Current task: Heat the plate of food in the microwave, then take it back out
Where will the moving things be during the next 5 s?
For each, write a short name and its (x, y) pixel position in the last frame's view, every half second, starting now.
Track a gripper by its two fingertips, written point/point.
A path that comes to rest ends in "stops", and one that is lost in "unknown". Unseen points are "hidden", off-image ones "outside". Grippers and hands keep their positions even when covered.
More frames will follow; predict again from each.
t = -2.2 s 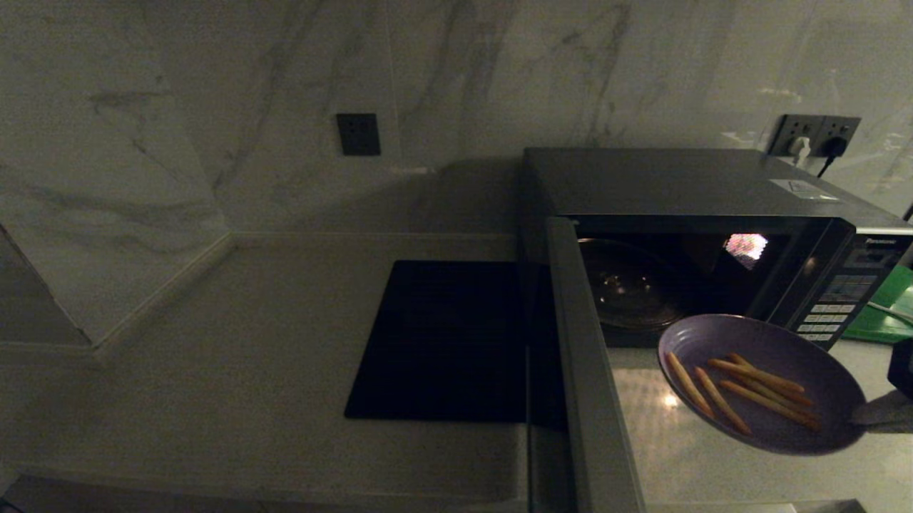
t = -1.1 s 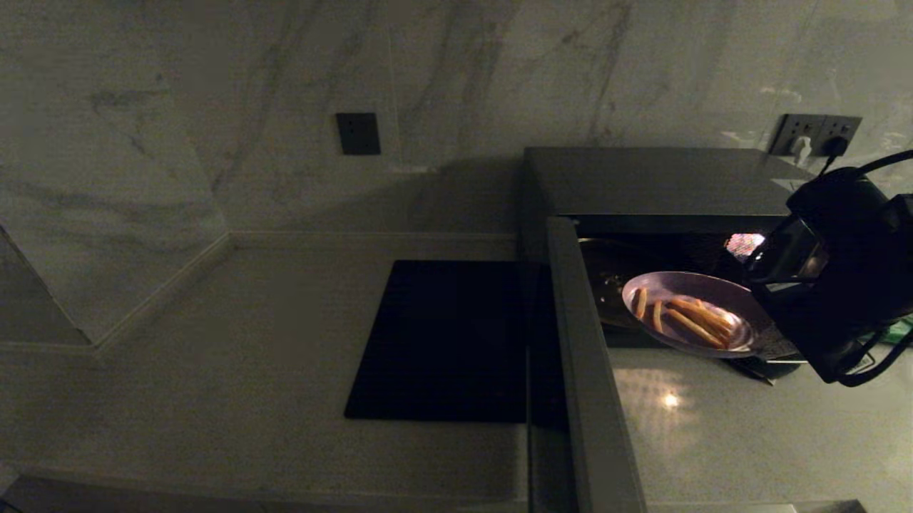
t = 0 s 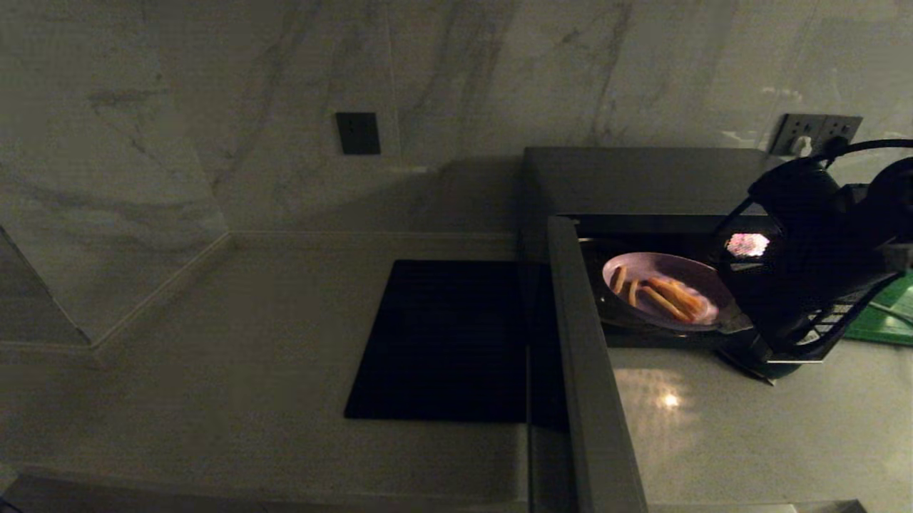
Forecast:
purple plate of fries: (669, 292) (659, 301) (645, 291) (632, 295) (625, 298) (625, 298) (626, 298) stops
robot's right gripper: (727, 314)/(728, 316) (718, 323)/(719, 325) (693, 313)/(694, 314) (677, 315)/(678, 316) (669, 319)/(670, 321) (668, 320)/(669, 321) (669, 319)/(669, 321) (664, 301)/(680, 331) (683, 289)/(710, 336) (812, 308)/(835, 339) outside

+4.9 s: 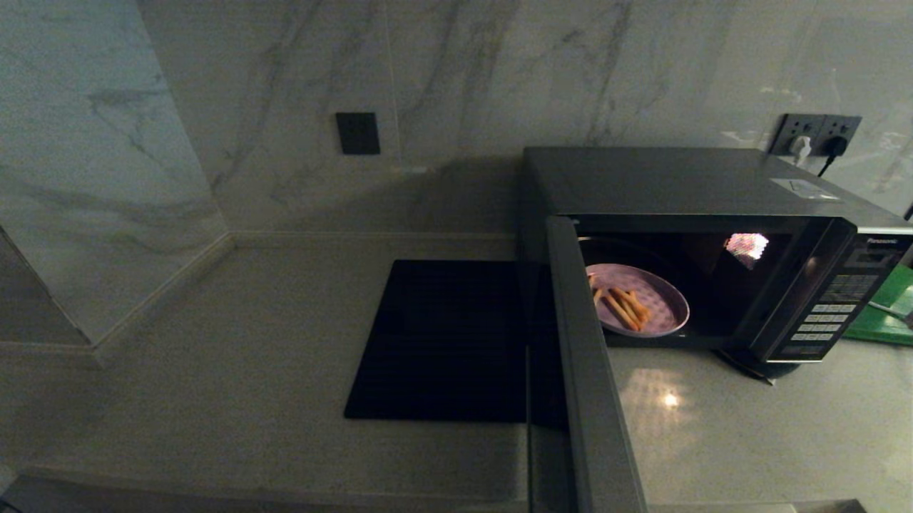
microwave door with dark window: (576, 396) (576, 396) (576, 396) (576, 396) (576, 396) (583, 398) (597, 401) (613, 405) (643, 403) (673, 401) (702, 394)
robot's right gripper: outside (881, 200)/(883, 202) (825, 256)/(828, 257) (693, 318)/(696, 317) (614, 386)/(617, 385) (573, 434)/(576, 432) (554, 448)/(557, 446) (594, 430)/(597, 428) (632, 372)/(635, 371) (680, 353)/(683, 353) (743, 334)/(746, 333)

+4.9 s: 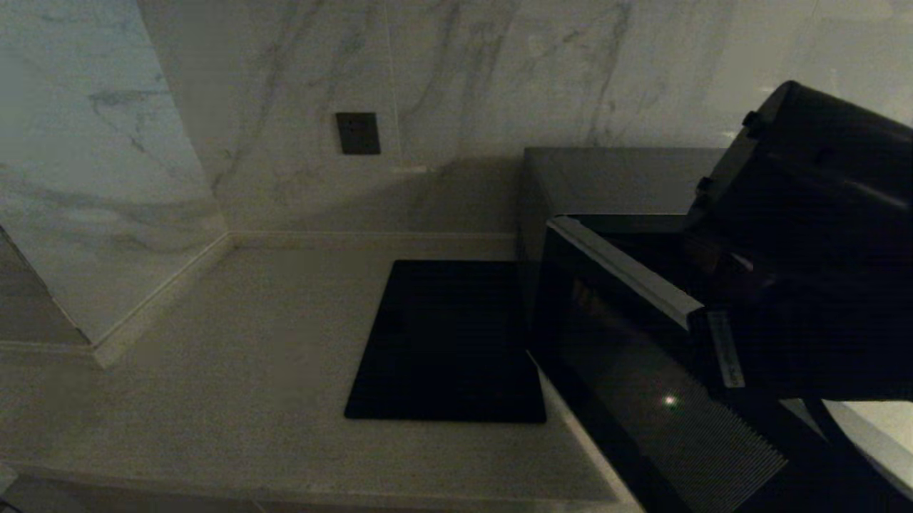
microwave door with dark window: (695, 399) (716, 381) (726, 360) (726, 340) (720, 325) (715, 312) (709, 305) (703, 299) (698, 295) (691, 292) (689, 291)
robot's right gripper: (726, 334)/(729, 334) (788, 337)/(792, 337) (827, 316)/(830, 316) (827, 301)/(830, 302) (799, 273)/(802, 274) (781, 253)/(783, 254) (766, 249)/(768, 250) (756, 242)/(758, 243) (741, 231)/(742, 232) (734, 217)/(736, 218) (750, 217)/(752, 218)

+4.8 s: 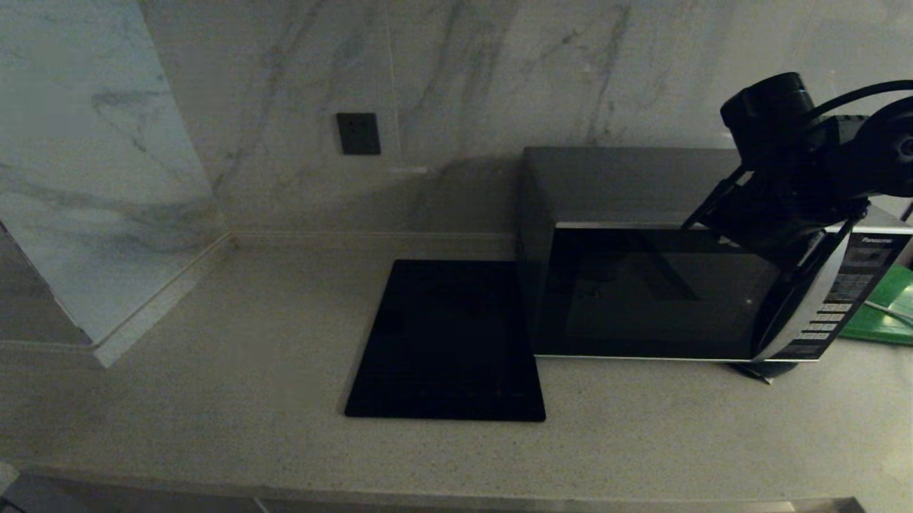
robot's right gripper: (737, 220)/(739, 221) (823, 201)/(825, 203) outside (902, 333)/(902, 335) (893, 362)/(893, 363) (884, 370)/(884, 371) (842, 366)/(842, 367) (825, 360)/(825, 361) (809, 351)/(809, 352) (806, 346)/(806, 346) (798, 339)/(798, 340)

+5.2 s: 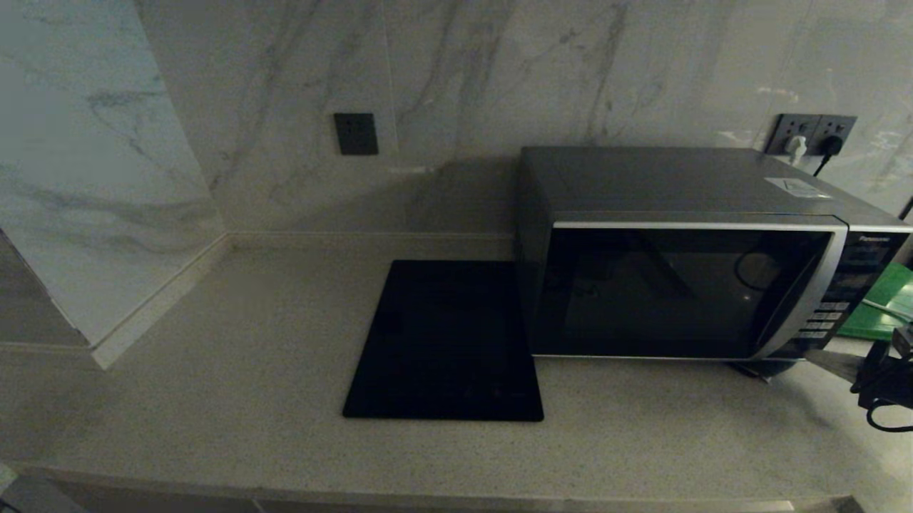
robot's right gripper: (794, 337)/(794, 338) (787, 335)/(787, 336) (778, 333)/(778, 334) (781, 332)/(781, 333) (801, 331)/(801, 332) (802, 329)/(802, 330) (848, 335)/(848, 336) outside (817, 255)/(818, 256) (743, 224)/(745, 225) (644, 231)/(646, 231)

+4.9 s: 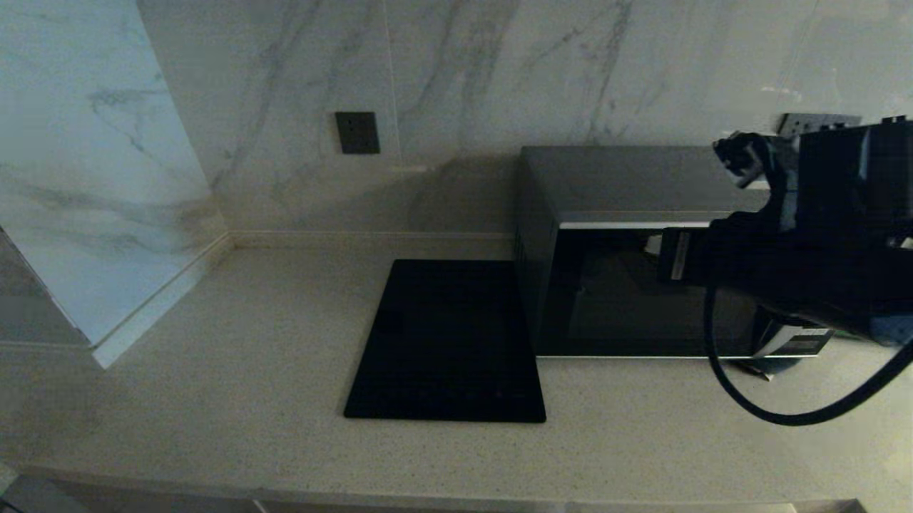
microwave door with dark window: (688, 289) (688, 289) (676, 286) (673, 285) stops
robot's right gripper: (658, 229)/(659, 229) (586, 240)/(588, 240) (558, 223)/(560, 222) (542, 213)/(544, 213) (631, 158)/(633, 158) outside outside outside outside stops

